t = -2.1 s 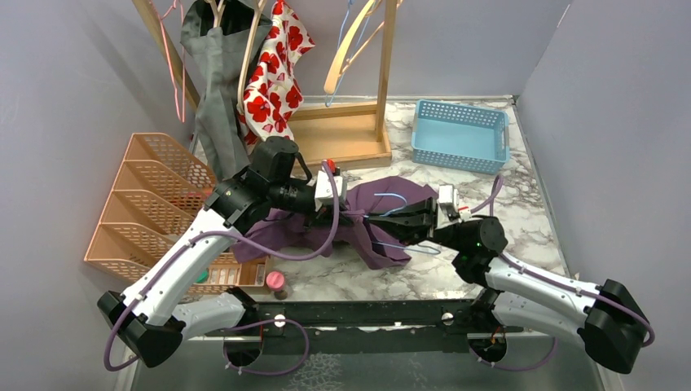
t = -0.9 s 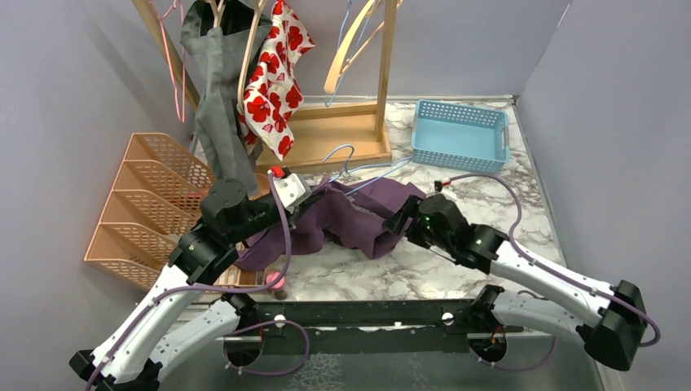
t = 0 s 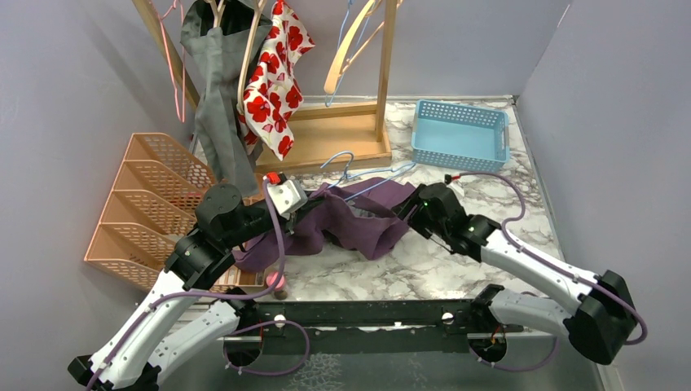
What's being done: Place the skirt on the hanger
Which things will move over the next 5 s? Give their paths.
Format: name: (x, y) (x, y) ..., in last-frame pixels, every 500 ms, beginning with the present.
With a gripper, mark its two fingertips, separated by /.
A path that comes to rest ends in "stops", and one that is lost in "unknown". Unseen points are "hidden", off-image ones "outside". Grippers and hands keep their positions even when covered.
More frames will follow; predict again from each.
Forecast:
purple pleated skirt: (333, 220) (335, 220) (333, 218) (336, 215) (364, 204) (373, 244) (373, 243) (374, 242) (374, 244) (376, 245) (389, 234)
light blue wire hanger: (356, 183) (356, 183) (365, 193) (365, 182) (377, 158) (379, 215) (374, 218) (375, 219) (375, 220) (373, 214) (378, 198)
robot's left gripper: (323, 195)/(323, 197) (322, 197)/(323, 198) (320, 209)/(320, 210) (329, 198)/(329, 199) (348, 155)/(348, 157) (359, 214)/(359, 215) (351, 220)/(351, 222) (352, 221)/(352, 222) (351, 220)/(352, 222) (343, 213)/(344, 215) (327, 193)/(333, 202)
robot's right gripper: (395, 209)/(409, 220) (403, 214)/(403, 214) (427, 163)/(427, 163) (415, 167)/(415, 167) (421, 131)/(421, 131) (386, 214)/(386, 214) (384, 213)/(386, 204) (380, 208)/(381, 200) (377, 215)/(377, 215) (382, 204)/(382, 204) (399, 190)/(400, 189)

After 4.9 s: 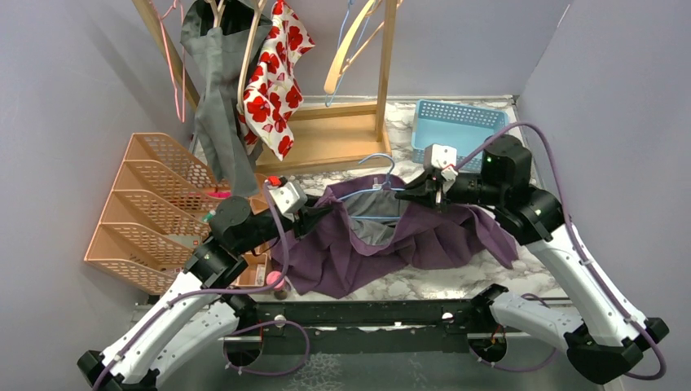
purple pleated skirt: (389, 235) (392, 226) (387, 224) (385, 228) (391, 242) (397, 249) (397, 247) (397, 247) (397, 248) (389, 240) (378, 232)
light blue wire hanger: (377, 200) (383, 190) (385, 184) (388, 178) (387, 179) (387, 177) (387, 174) (387, 175) (387, 178) (387, 186) (382, 189)
robot's left gripper: (328, 199)/(332, 205) (330, 173)/(342, 194) (326, 146)/(347, 184) (312, 123)/(341, 159) (286, 162)/(316, 176) (308, 215)/(331, 222) (333, 214)/(349, 213) (338, 214)/(350, 211) (350, 206)/(350, 206) (327, 170)/(327, 170) (312, 161)/(312, 161)
robot's right gripper: (396, 192)/(396, 191) (408, 187)/(408, 186) (412, 178)/(413, 177) (414, 174)/(415, 174) (408, 182)/(408, 182) (404, 179)/(404, 178) (409, 175)/(409, 174) (409, 177)/(409, 176) (411, 179)/(411, 178) (416, 190)/(416, 189) (414, 195)/(414, 195)

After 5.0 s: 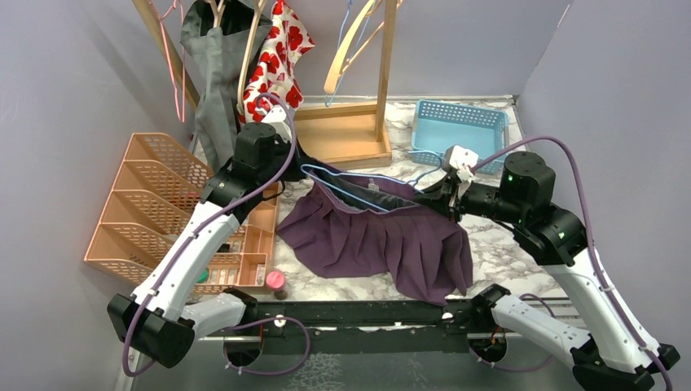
light blue wire hanger: (382, 189) (381, 185) (371, 174) (367, 171) (365, 172) (365, 174) (362, 181) (361, 185) (365, 194) stops
robot's left gripper: (312, 161)/(312, 161) (305, 152)/(305, 152) (320, 142)/(320, 142) (346, 154)/(346, 154) (338, 151)/(342, 154) (335, 142)/(347, 154) (325, 133)/(341, 168) (343, 161)/(346, 190) (344, 184)/(344, 186) (341, 182)/(341, 184) (337, 178)/(338, 183)
robot's right gripper: (414, 195)/(414, 195) (409, 193)/(409, 192) (395, 178)/(395, 178) (377, 171)/(377, 171) (382, 175)/(382, 175) (380, 176)/(381, 175) (383, 179)/(383, 179) (381, 184)/(381, 183) (385, 193)/(385, 191) (395, 205)/(397, 198) (399, 191)/(399, 190)

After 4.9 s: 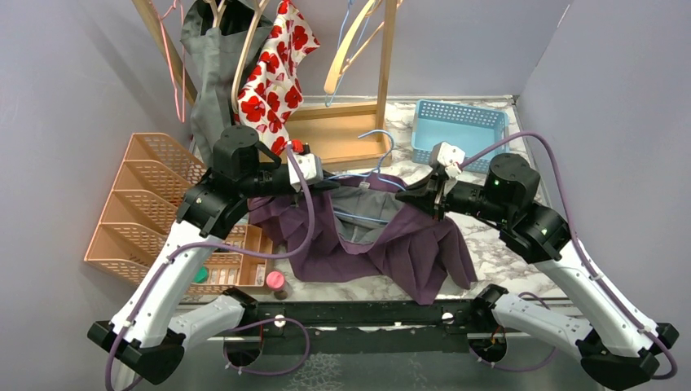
purple pleated skirt: (369, 232) (382, 227) (380, 225) (376, 226) (372, 225) stops
light blue wire hanger: (363, 194) (374, 188) (367, 183) (362, 181) (357, 180) (356, 179) (362, 176) stops
robot's left gripper: (339, 180)/(339, 181) (326, 166)/(332, 182) (335, 141)/(343, 176) (350, 162)/(351, 165) (351, 165)/(351, 165) (351, 165)/(351, 165) (347, 147)/(351, 162) (294, 102)/(317, 118) (277, 120)/(302, 125) (293, 136)/(312, 141) (303, 139)/(303, 139)
robot's right gripper: (397, 192)/(397, 192) (410, 187)/(410, 187) (401, 183)/(401, 182) (390, 179)/(391, 179) (399, 194)/(404, 180) (377, 178)/(380, 166) (379, 181)/(379, 180) (389, 179)/(389, 179) stops

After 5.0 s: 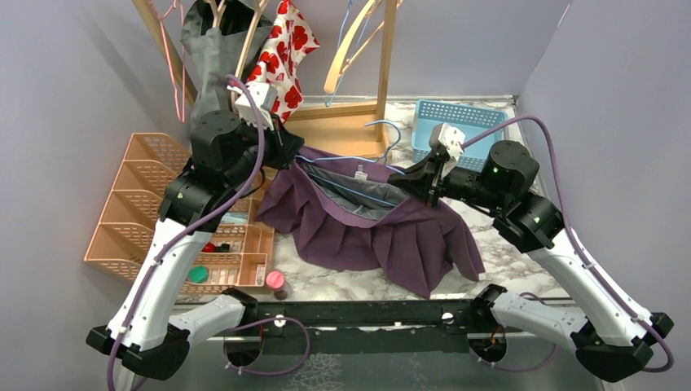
purple pleated skirt: (371, 220) (367, 216) (369, 215) (371, 217) (371, 216) (371, 216) (371, 215) (371, 214) (370, 205) (386, 170) (390, 153)
light blue wire hanger: (365, 174) (361, 166) (369, 168) (377, 171) (377, 170) (377, 169) (377, 168) (377, 165) (377, 152) (387, 117) (388, 98)
bare wooden hanger: (354, 39) (354, 39) (354, 39) (354, 39) (354, 39) (346, 37) (321, 37) (291, 37) (272, 37) stops
robot's left gripper: (304, 139)/(304, 139) (318, 137)/(318, 137) (321, 126)/(330, 131) (310, 65)/(339, 74) (334, 42)/(357, 50) (331, 44)/(337, 46) (286, 47)/(292, 47) (258, 57)/(264, 57) (249, 49)/(280, 49) (246, 48)/(279, 49) (313, 79)/(337, 83)
robot's right gripper: (388, 178)/(388, 177) (381, 170)/(382, 169) (388, 169)/(388, 168) (396, 174)/(396, 174) (396, 174)/(396, 173) (397, 173)/(397, 173) (396, 172)/(396, 172) (394, 172)/(395, 171) (395, 156)/(395, 156) (403, 119)/(403, 119) (403, 107)/(403, 106)

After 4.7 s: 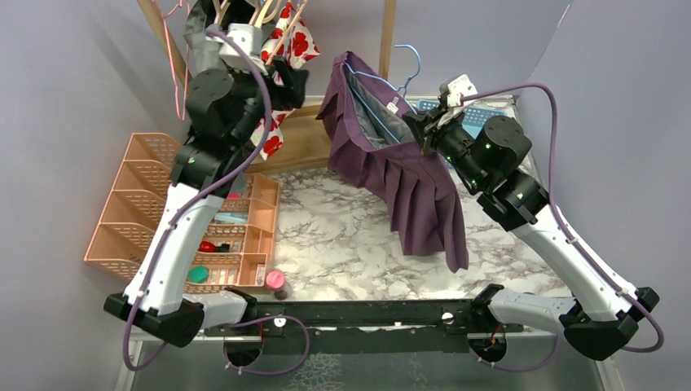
purple pleated skirt: (393, 156) (388, 151) (384, 147) (381, 142) (379, 137) (374, 128) (369, 115) (371, 104) (367, 96) stops
light blue wire hanger: (391, 103) (385, 95) (380, 86) (377, 79) (374, 71) (365, 57) (357, 33) (361, 14) (359, 8) stops
white garment with red flowers: (274, 78) (272, 78) (269, 79) stops
bare wooden hanger: (270, 37) (267, 39) (264, 40) (261, 42) (259, 43) (259, 43) (258, 45) (257, 48) (257, 48) stops
robot's left gripper: (277, 66)/(306, 69) (322, 72)/(345, 76) (323, 64)/(343, 66) (333, 53)/(339, 53) (328, 52)/(336, 53) (330, 45)/(330, 45) (339, 33)/(339, 33) (347, 17)/(347, 17) (340, 5)/(340, 5) (336, 9)/(336, 9) (338, 13)/(340, 13)
robot's right gripper: (404, 113)/(404, 113) (401, 106)/(402, 106) (395, 97)/(395, 97) (390, 90)/(390, 90) (386, 85)/(387, 85) (378, 66)/(379, 66) (371, 42)/(371, 41) (374, 21)/(374, 21) (363, 15)/(363, 14) (358, 16)/(359, 16) (356, 17)/(360, 16)

